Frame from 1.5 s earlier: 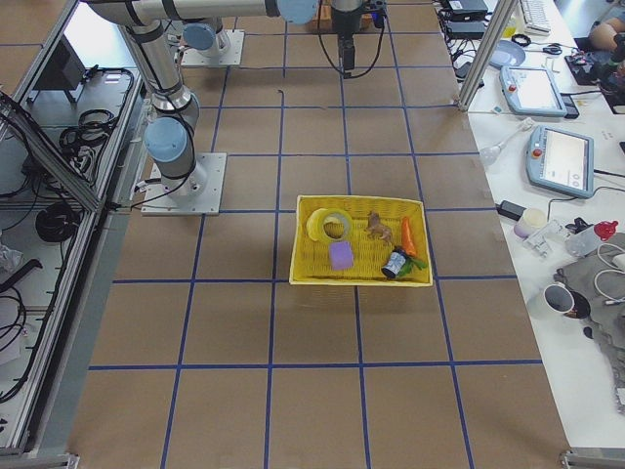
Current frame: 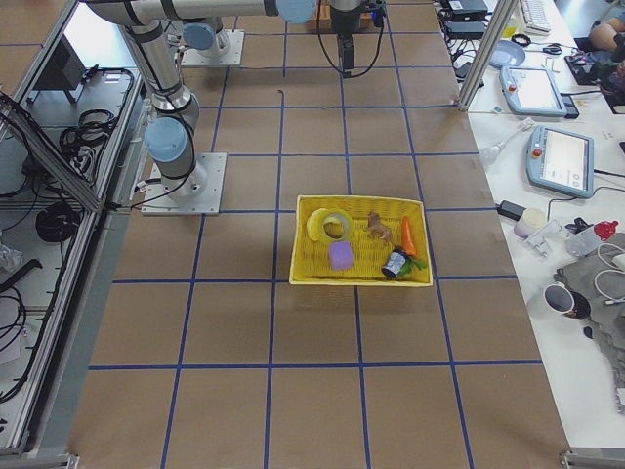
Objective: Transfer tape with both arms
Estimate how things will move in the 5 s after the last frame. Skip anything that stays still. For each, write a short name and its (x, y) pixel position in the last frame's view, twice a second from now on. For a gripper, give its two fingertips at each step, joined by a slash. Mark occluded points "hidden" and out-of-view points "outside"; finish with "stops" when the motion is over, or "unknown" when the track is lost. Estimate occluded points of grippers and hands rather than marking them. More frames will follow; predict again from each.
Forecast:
yellow tape roll: (334, 226) (334, 226) (334, 226) (334, 226) (334, 226) (334, 226) (334, 226) (334, 226) (334, 226) (340, 211) (353, 177)
robot's right gripper: (343, 57)/(347, 77) (343, 57)/(346, 77) (342, 58)/(346, 78) (343, 59)/(346, 79) (343, 60)/(347, 79) (345, 66)/(349, 85) (343, 123)/(350, 146) (338, 191)/(350, 218) (324, 202)/(336, 227) (321, 205)/(328, 219) (339, 201)/(342, 207)

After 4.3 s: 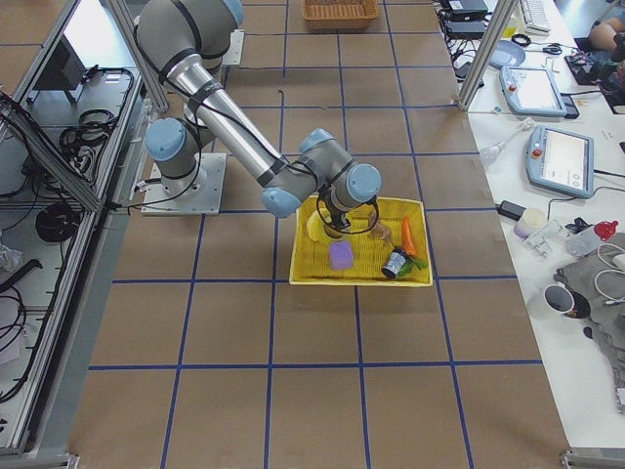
yellow tape roll: (334, 226) (347, 192) (361, 157) (367, 125) (350, 101) (349, 93) (361, 99) (364, 100) stops
robot's left gripper: outside outside outside outside outside outside outside outside outside outside (374, 17)/(375, 28)
robot's right gripper: (320, 200)/(331, 223) (328, 209)/(331, 215) (356, 169)/(358, 175) (366, 101)/(367, 106) (352, 80)/(352, 84) (341, 82)/(341, 85) (360, 88)/(360, 92) (371, 89)/(371, 95) (371, 64)/(372, 80) (352, 48)/(355, 65) (343, 46)/(348, 64)

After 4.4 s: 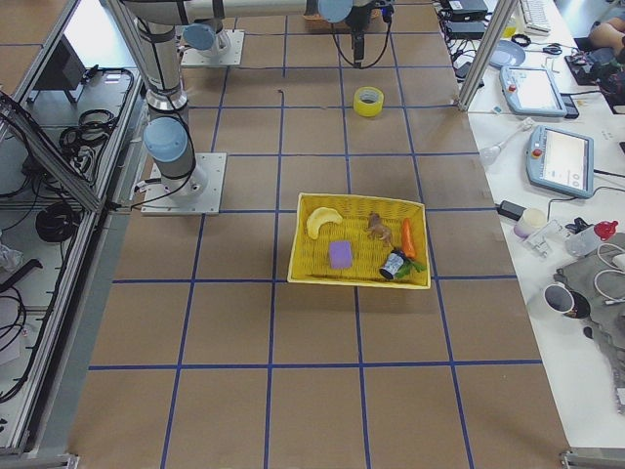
yellow tape roll: (368, 102) (368, 102) (368, 102) (368, 102) (371, 83) (374, 63) (377, 43) hidden hidden hidden hidden
robot's left gripper: outside (372, 12)/(373, 22) (382, 51)/(385, 63) (374, 75)/(379, 88) (365, 87)/(369, 97) (370, 86)/(371, 89) (374, 38)/(375, 41) (360, 1)/(361, 3) outside outside/(349, 2) outside/(350, 1)
robot's right gripper: (355, 50)/(357, 68) (343, 46)/(348, 64) (344, 48)/(349, 66) (345, 48)/(350, 66) (344, 47)/(349, 65) (345, 47)/(349, 66) (345, 48)/(350, 66) stops

